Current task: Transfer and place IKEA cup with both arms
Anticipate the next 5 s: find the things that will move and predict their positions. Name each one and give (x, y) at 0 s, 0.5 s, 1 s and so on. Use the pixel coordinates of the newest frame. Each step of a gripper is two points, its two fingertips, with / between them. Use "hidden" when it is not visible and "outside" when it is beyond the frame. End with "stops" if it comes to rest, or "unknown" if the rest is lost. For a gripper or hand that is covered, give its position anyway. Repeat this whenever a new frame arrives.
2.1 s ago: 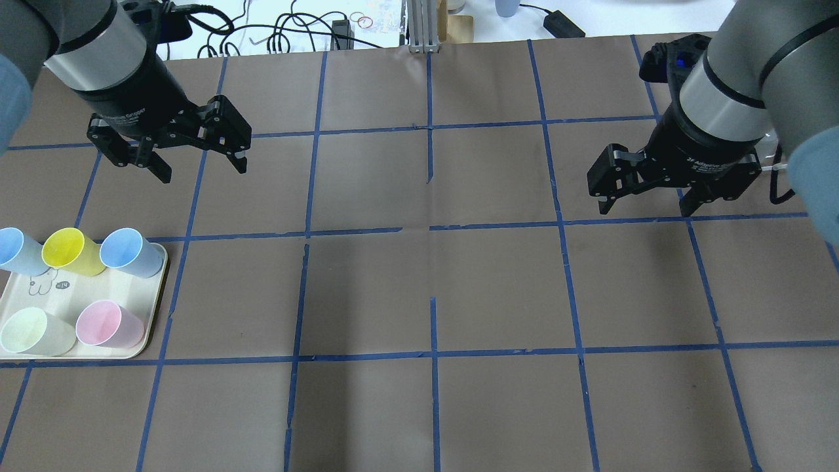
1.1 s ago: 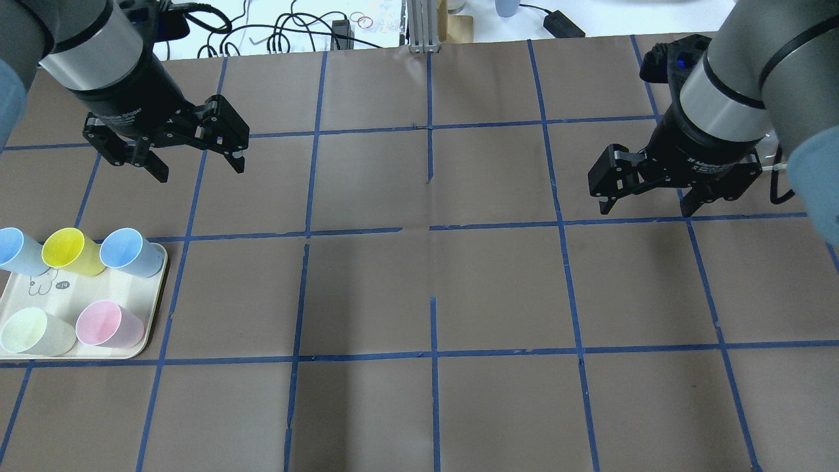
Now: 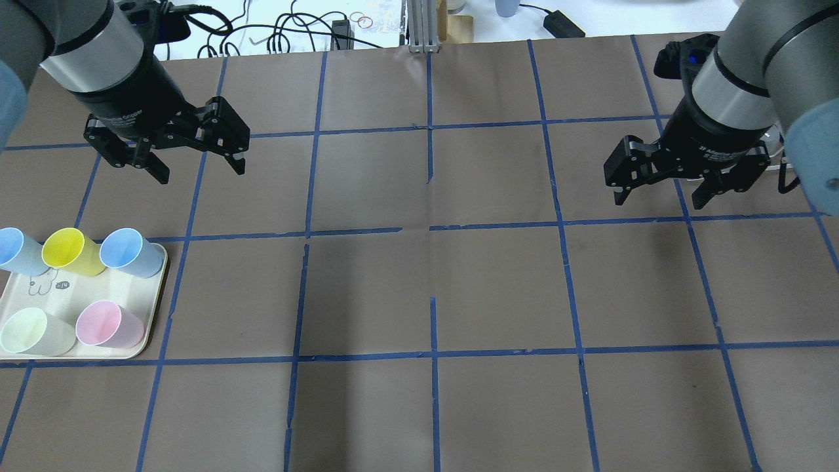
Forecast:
robot's right gripper: (621, 199)/(693, 203) (700, 165)/(767, 162) (733, 144)/(793, 134) (739, 129)/(794, 118) (737, 132)/(788, 122) (734, 132)/(785, 121) (730, 139)/(779, 129) (728, 146)/(774, 137) (732, 147)/(778, 138) (737, 147)/(773, 140) (747, 143)/(783, 136)

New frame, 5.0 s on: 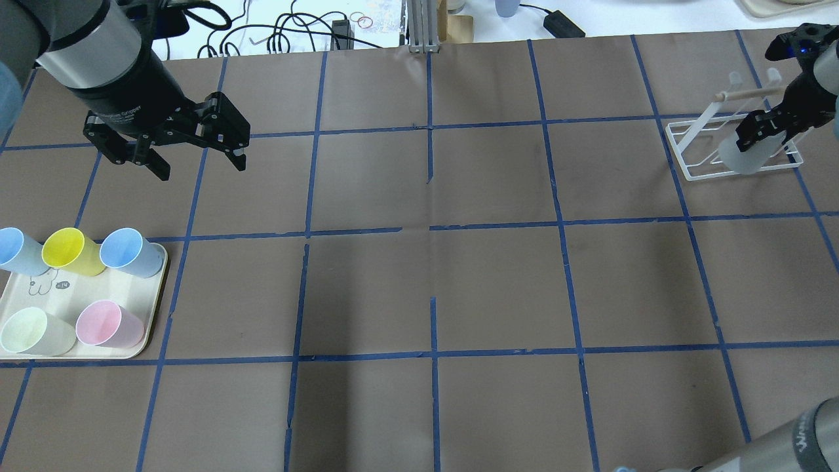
white plastic cup: (751, 149) (772, 138) (768, 130) (706, 131) (566, 142) (464, 135) (400, 111) (389, 89) (389, 89) (381, 93) (375, 96)
robot's left gripper: (172, 175)/(241, 165) (172, 175)/(242, 165) (173, 175)/(242, 165) (178, 179)/(247, 169) (193, 191)/(257, 180) (220, 203)/(267, 171) (272, 188)/(293, 139) (312, 174)/(312, 115) (325, 155)/(315, 91) (352, 152)/(343, 88) (359, 149)/(352, 93)
robot's right gripper: (747, 144)/(783, 136) (771, 131)/(812, 121) (784, 118)/(828, 108) (703, 121)/(747, 117) (551, 131)/(593, 143) (434, 113)/(471, 144) (394, 82)/(418, 131) (398, 63)/(405, 122) (398, 64)/(402, 123) (392, 66)/(397, 126) (381, 72)/(388, 132)

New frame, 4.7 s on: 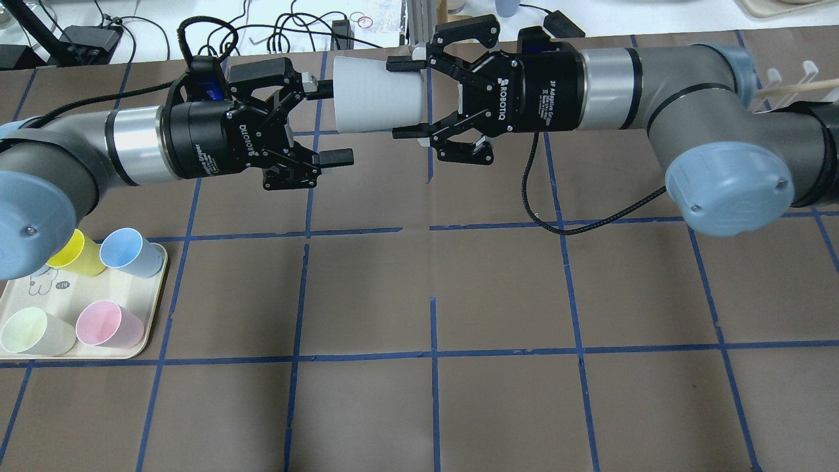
white plastic cup: (378, 94) (374, 97) (371, 98) (372, 97) (370, 108) (330, 152) (253, 213) (129, 259) (6, 305) hidden hidden
robot's left gripper: (357, 152)/(349, 91) (361, 146)/(355, 95) (366, 125)/(365, 116) (366, 124)/(365, 121) (365, 126)/(364, 124) (332, 180)/(333, 179) (213, 241)/(214, 239) (58, 276)/(61, 275) outside outside outside
robot's right gripper: (387, 69)/(393, 128) (380, 73)/(387, 133) (380, 74)/(387, 133) (381, 73)/(388, 134) (405, 36)/(410, 123) (488, 11)/(486, 94) (519, 93)/(543, 155) (561, 138)/(607, 186) (586, 180)/(653, 204) (597, 202)/(671, 217) (600, 204)/(674, 217)

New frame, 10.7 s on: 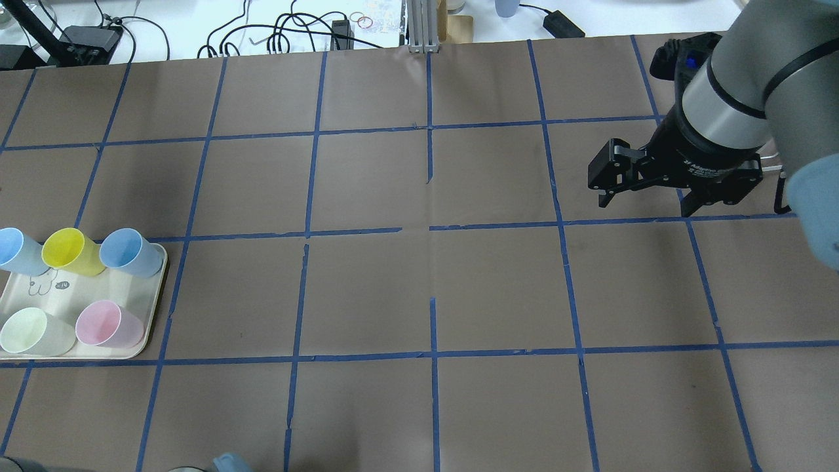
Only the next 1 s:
robot's left gripper: outside/(36, 176) (133, 162)/(201, 152) (202, 174)/(272, 171)

